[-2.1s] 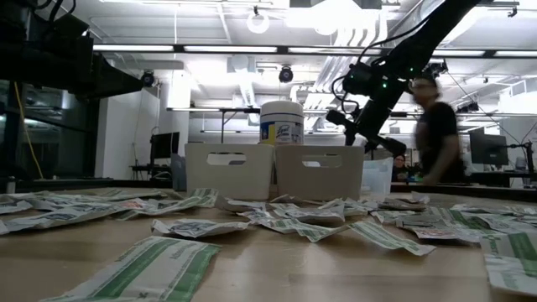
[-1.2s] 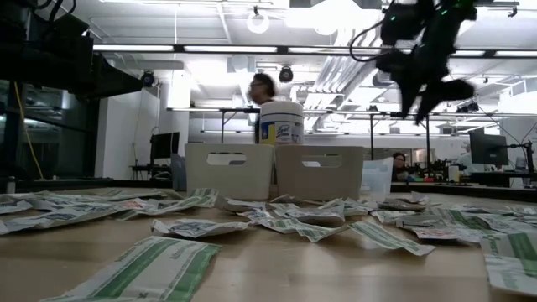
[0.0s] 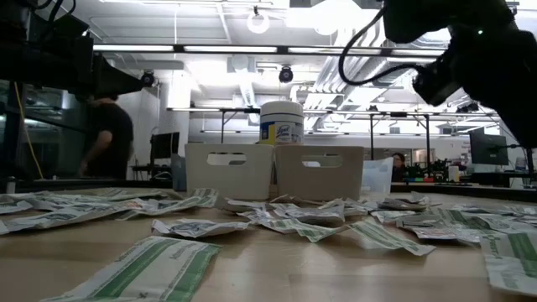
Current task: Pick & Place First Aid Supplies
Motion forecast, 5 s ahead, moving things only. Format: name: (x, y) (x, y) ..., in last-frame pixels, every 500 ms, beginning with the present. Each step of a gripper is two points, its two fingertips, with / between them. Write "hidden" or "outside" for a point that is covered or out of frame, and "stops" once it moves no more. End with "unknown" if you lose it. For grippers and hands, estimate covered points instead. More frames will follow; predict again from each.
white bandage packet: hidden hidden hidden hidden hidden (535, 206) (513, 170) (460, 130) (399, 108) (368, 117) hidden
robot's right gripper: (535, 150)/outside outside outside outside outside outside (528, 149)/(528, 149) (474, 106)/(474, 106) (402, 95)/(402, 95) (365, 122)/(365, 122) (352, 149)/(352, 149)

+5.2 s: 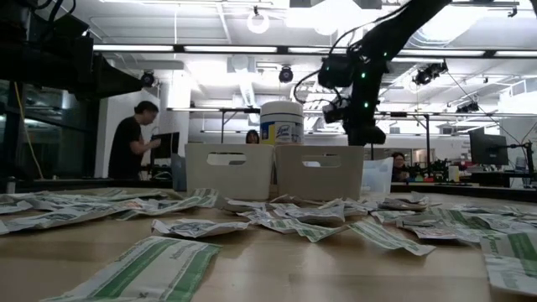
green and white bandage packet: (517, 211) (517, 211) (517, 211) (517, 211) (517, 211) (517, 211) (517, 211) (517, 211) (517, 211) (517, 202) (517, 198)
robot's right gripper: (352, 158)/(352, 158) (348, 167)/(347, 166) (354, 170)/(352, 164) (381, 141)/(381, 139) (423, 111)/(424, 116) (535, 124)/(533, 135) outside outside outside outside outside

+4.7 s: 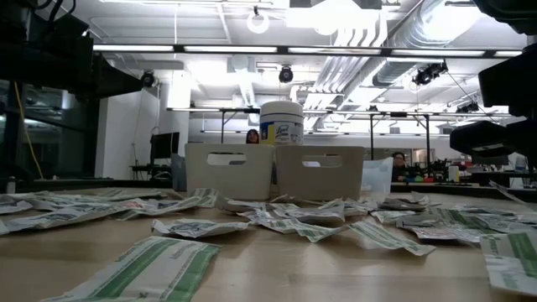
green and white bandage packet: (517, 198) (516, 197) (516, 197) (506, 184) (480, 153) (455, 121) (385, 117) hidden hidden hidden hidden
robot's right gripper: outside outside outside outside outside (460, 126)/(460, 126) (379, 116)/(379, 116) (358, 152)/(358, 152) (361, 167)/(361, 167) (360, 162)/(361, 163) (384, 122)/(385, 125)

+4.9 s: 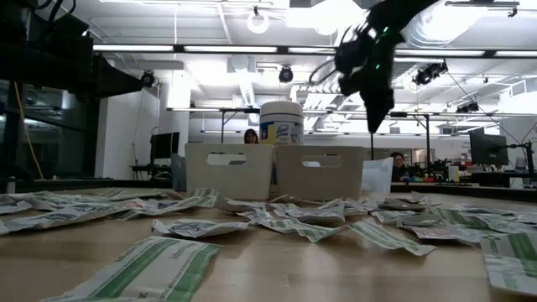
green and white bandage packet: hidden hidden hidden hidden hidden hidden hidden hidden hidden (479, 143) (402, 132)
robot's right gripper: (374, 129)/(375, 131) (442, 101)/(443, 108) outside outside outside outside outside outside outside (480, 144)/(480, 144) (404, 131)/(404, 131)

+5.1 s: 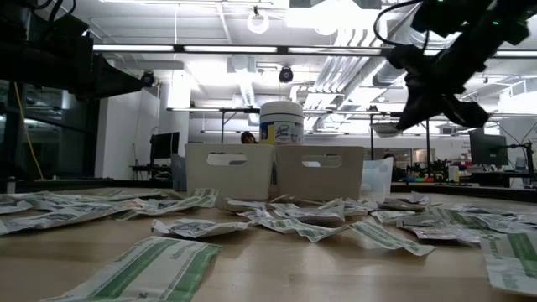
green and white bandage packet: (387, 129) (357, 126) (334, 139) hidden hidden hidden hidden hidden hidden hidden hidden
robot's right gripper: (398, 129)/(398, 129) (368, 124)/(368, 124) (343, 137)/(343, 137) (345, 161)/(345, 161) (340, 159)/(350, 162) (340, 147)/(354, 154) (336, 132)/(348, 140) (373, 130)/(386, 137) (407, 127)/(429, 131) (415, 182)/(444, 190) (403, 189)/(426, 195)

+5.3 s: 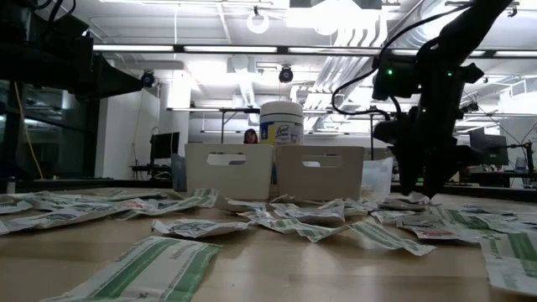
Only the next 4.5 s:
small white sachet: (414, 199) (417, 199) (420, 200) (413, 153) (367, 125) (328, 115) (328, 137) (324, 156) hidden hidden
robot's right gripper: (406, 199)/(425, 204) (419, 203)/(424, 204) (420, 201)/(420, 201) (417, 158)/(417, 158) (362, 109)/(362, 109) (331, 114)/(331, 114) (330, 142)/(330, 142) (324, 144)/(331, 148) (406, 107)/(409, 113) (473, 149)/(472, 155)

